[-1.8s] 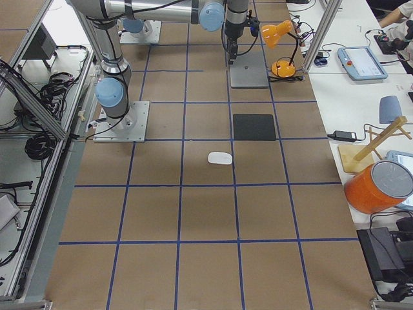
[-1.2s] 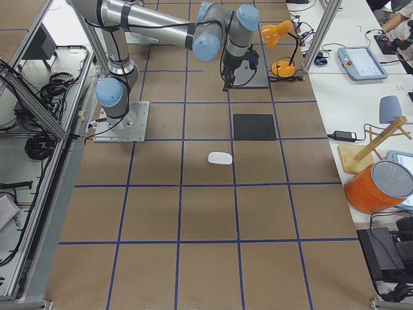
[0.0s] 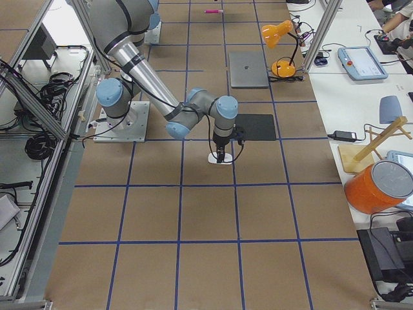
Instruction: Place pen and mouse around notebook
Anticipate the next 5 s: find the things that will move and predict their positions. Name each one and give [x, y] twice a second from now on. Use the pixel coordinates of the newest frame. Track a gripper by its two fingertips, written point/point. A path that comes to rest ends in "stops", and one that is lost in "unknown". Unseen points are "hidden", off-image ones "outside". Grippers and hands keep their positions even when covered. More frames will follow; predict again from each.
white computer mouse: [220, 158] [220, 158] [220, 159] [221, 159] [235, 140] [252, 127] [257, 122] stops
pink pen: [214, 11] [214, 11] [214, 11] [214, 11] [214, 11] [214, 11] [214, 10] [217, 8] [222, 7] [223, 18] [224, 31]
robot's left gripper: outside/[218, 2] [218, 0]/[218, 6] [218, 3]/[218, 9] [217, 7]/[218, 11] [217, 8]/[218, 11] [217, 9]/[218, 12] [217, 10]/[217, 11] [220, 4]/[220, 6] [225, 6]/[225, 7] [230, 12]/[231, 13] [231, 24]/[233, 25]
robot's right gripper: [217, 149]/[218, 165] [217, 151]/[217, 167] [218, 153]/[219, 168] [219, 155]/[220, 165] [233, 135]/[235, 146] [256, 118]/[257, 128] [255, 119]/[256, 128] [254, 119]/[255, 128] [257, 114]/[258, 128] [254, 84]/[256, 98] [232, 49]/[235, 63]

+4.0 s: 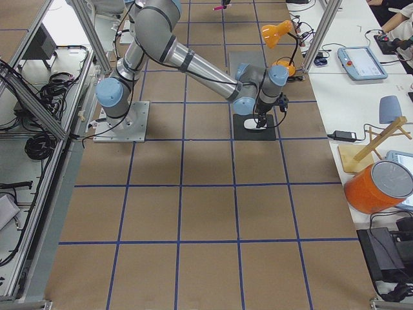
pink pen: [222, 7] [223, 20] [224, 32] [223, 44] [217, 57] [215, 63] [216, 66] [216, 68] stops
robot's left gripper: [225, 6]/[226, 8] [230, 13]/[231, 14] [231, 25]/[233, 26] [224, 43]/[227, 44] [217, 55]/[220, 56] [216, 61]/[218, 62] [216, 64]/[219, 64] [215, 65]/[218, 66] [211, 59]/[225, 62] [218, 44]/[228, 51] [224, 23]/[229, 32]
robot's right gripper: [257, 112]/[258, 127] [252, 80]/[255, 94] [232, 48]/[234, 62] [229, 41]/[231, 53] [230, 42]/[233, 54] [230, 46]/[232, 59] stops

